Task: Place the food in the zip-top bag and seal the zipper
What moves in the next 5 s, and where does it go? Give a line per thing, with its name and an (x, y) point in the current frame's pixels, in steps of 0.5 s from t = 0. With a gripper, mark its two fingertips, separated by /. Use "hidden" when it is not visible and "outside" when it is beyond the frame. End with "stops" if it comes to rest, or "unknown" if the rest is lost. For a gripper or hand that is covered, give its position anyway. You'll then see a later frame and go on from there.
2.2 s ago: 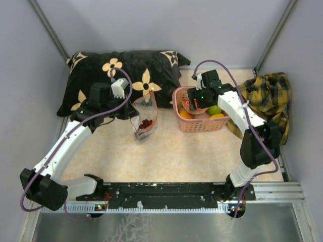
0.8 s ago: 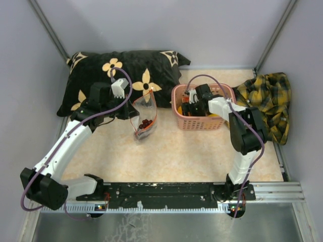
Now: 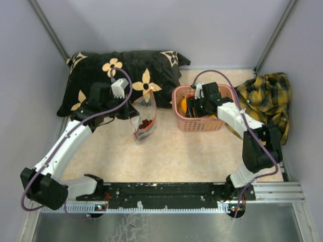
orange mango: (186, 106) (191, 97) (181, 92) (158, 96) (150, 105) (145, 110) (145, 113) (146, 122) (147, 123) (148, 123) (150, 123)
watermelon slice: (196, 103) (194, 112) (194, 112) (194, 112) (195, 112) (196, 111) hidden hidden hidden hidden hidden
dark red grapes: (145, 124) (145, 124) (145, 124) (145, 124) (145, 125) (144, 126) (144, 126) hidden (142, 130) stops
robot's right gripper: (187, 116)/(196, 114) (193, 109)/(203, 106) (180, 103)/(192, 99) (152, 107)/(163, 103) (140, 115)/(149, 114) (143, 123)/(154, 123) (142, 114)/(154, 114) (141, 112)/(154, 111) (149, 107)/(161, 105) (154, 110)/(157, 109) (154, 108)/(154, 108)

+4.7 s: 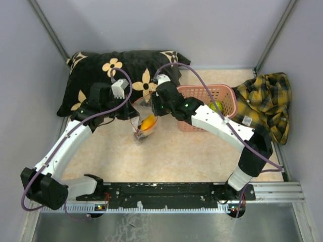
orange mango: (148, 123) (152, 123) (155, 123) (153, 123) stops
watermelon slice: hidden hidden (192, 112) (193, 112) (194, 112) (195, 112) (195, 112) (192, 110) (191, 109) (193, 104) (198, 97)
robot's right gripper: (152, 110)/(156, 108) (156, 106)/(156, 106) (157, 104)/(160, 103) (174, 97)/(189, 90) (193, 103)/(209, 91) (195, 117)/(203, 103) (192, 122)/(196, 109) (193, 124)/(197, 115) (191, 121)/(195, 113) (193, 118)/(199, 111) (197, 109)/(206, 103)

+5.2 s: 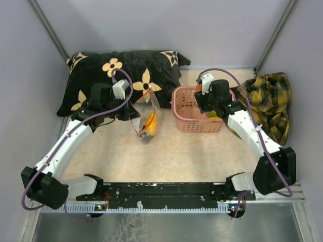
watermelon slice: (201, 93) (186, 87) (163, 88) (150, 97) (151, 102) (150, 105) (150, 112) (150, 115) (149, 114) (147, 112) (144, 108)
robot's left gripper: (140, 115)/(140, 115) (140, 115)/(140, 115) (140, 114)/(140, 114) (140, 114)/(140, 114) (141, 114)/(141, 114) (141, 114)/(141, 114) (140, 114)/(140, 114) (140, 114)/(140, 114) (140, 114)/(140, 114) (140, 114)/(140, 114) (131, 102)/(131, 102)
robot's right gripper: (199, 105)/(208, 100) (183, 99)/(194, 94) (155, 98)/(165, 93) (138, 106)/(149, 102) (142, 109)/(152, 105) (141, 111)/(152, 107) (141, 115)/(154, 108) (139, 113)/(155, 104) (143, 106)/(159, 96) (156, 111)/(162, 107) (156, 94)/(156, 93)

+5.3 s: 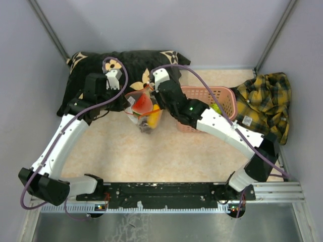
watermelon slice: (142, 105) (141, 109) (141, 112) stops
robot's left gripper: (129, 104)/(129, 104) (124, 104)/(124, 104) (131, 110)/(131, 110) (131, 111)/(131, 111) (132, 112)/(132, 112) stops
robot's right gripper: (159, 95)/(160, 95) (162, 99)/(162, 99) (155, 106)/(159, 104) (172, 96)/(184, 90) (200, 99)/(213, 96) (206, 105)/(221, 102) (208, 111)/(222, 108) (208, 110)/(221, 107) (206, 111)/(218, 109) (203, 105)/(216, 104) (194, 97)/(209, 95)

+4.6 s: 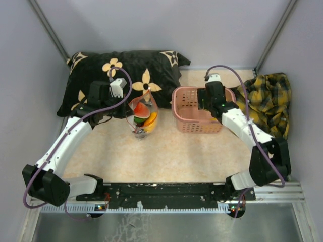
bumpy green fruit: hidden (186, 94) (172, 97) (151, 105) (145, 108) (148, 108) (149, 112) (150, 113) (151, 115) (150, 120) (148, 124)
robot's right gripper: (202, 102)/(216, 101) (191, 95)/(206, 92) (166, 100)/(180, 92) (142, 109)/(153, 99) (140, 114)/(149, 103) (143, 110)/(153, 99) (139, 107)/(151, 95) (144, 105)/(157, 93) (155, 109)/(165, 103) (158, 94)/(158, 94) (163, 100)/(164, 100)

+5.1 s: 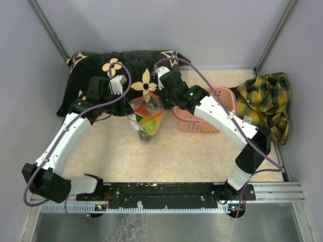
pink plastic basket: (205, 109) (204, 109) (204, 109) (204, 109) (205, 110) (206, 109) (206, 109) (204, 115) stops
robot's right gripper: (162, 103)/(163, 102) (165, 101)/(173, 96) (194, 103)/(208, 98) (203, 114)/(216, 108) (205, 126)/(218, 119) (205, 120)/(218, 114) (205, 110)/(220, 105) (208, 123)/(217, 112) (211, 131)/(215, 118) (205, 121)/(211, 108) (205, 117)/(213, 105)

